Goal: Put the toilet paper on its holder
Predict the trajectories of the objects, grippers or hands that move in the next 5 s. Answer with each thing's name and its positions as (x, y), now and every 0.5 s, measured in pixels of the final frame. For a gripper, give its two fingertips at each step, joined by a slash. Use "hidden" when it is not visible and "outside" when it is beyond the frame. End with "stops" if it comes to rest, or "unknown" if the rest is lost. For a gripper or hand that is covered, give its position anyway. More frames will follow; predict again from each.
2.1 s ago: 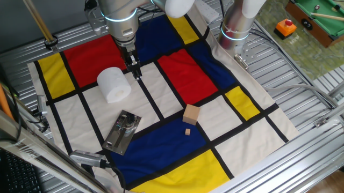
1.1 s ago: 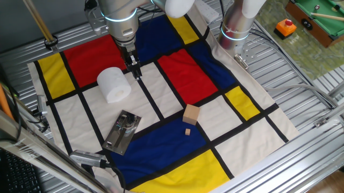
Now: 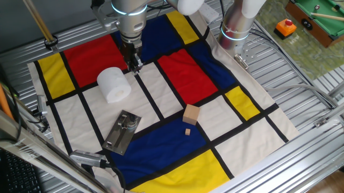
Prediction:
gripper: (135, 74)/(131, 69) (133, 72)/(133, 72) (133, 71)/(133, 71) (134, 71)/(134, 71) (133, 71)/(133, 71) (122, 71)/(122, 71) (116, 70)/(116, 70) (116, 70)/(116, 70) (115, 71)/(115, 71) (115, 71)/(113, 72) (118, 69)/(107, 76)

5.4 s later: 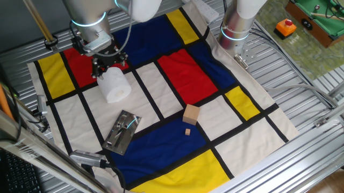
gripper: (122, 66)/(103, 78) (124, 67)/(103, 78) (123, 68)/(103, 79) (123, 68)/(102, 80) (123, 69)/(103, 80) (123, 71)/(103, 81) (123, 72)/(103, 83) (123, 74)/(103, 84) stops

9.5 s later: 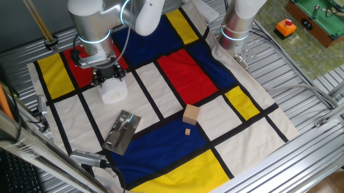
gripper: (121, 81)/(102, 87) (121, 80)/(102, 84) (122, 85)/(102, 85) (120, 88)/(101, 86) (120, 88)/(101, 85) (120, 88)/(101, 85) (120, 87)/(101, 85) (120, 88)/(101, 85) (120, 88)/(101, 84) (122, 86)/(103, 83) (124, 89)/(105, 86)

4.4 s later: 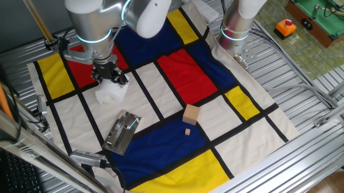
white toilet paper roll: (112, 88) (115, 91) (118, 94) (121, 97) (123, 100) (124, 102) (125, 103) (125, 104) (126, 105) (127, 106) (126, 108)
gripper: (122, 86)/(103, 83) (124, 89)/(105, 86) (129, 90)/(110, 87) (132, 94)/(113, 90) (134, 98)/(114, 94) (135, 100)/(116, 96) (136, 101)/(117, 97) (136, 102)/(117, 98) (137, 103)/(118, 99) (138, 105)/(119, 100) (137, 107)/(118, 102)

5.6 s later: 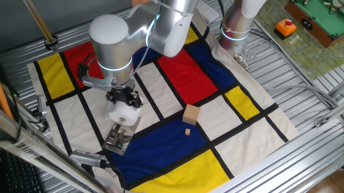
white toilet paper roll: (124, 110) (124, 112) (123, 113) (122, 115) (121, 116) (120, 118) (119, 119) (118, 121) stops
gripper: (135, 108)/(116, 104) (134, 111)/(115, 106) (133, 112)/(114, 107) (133, 114)/(114, 109) (132, 116)/(112, 111) (131, 117)/(111, 112) (129, 118)/(110, 113) (128, 120)/(109, 114) stops

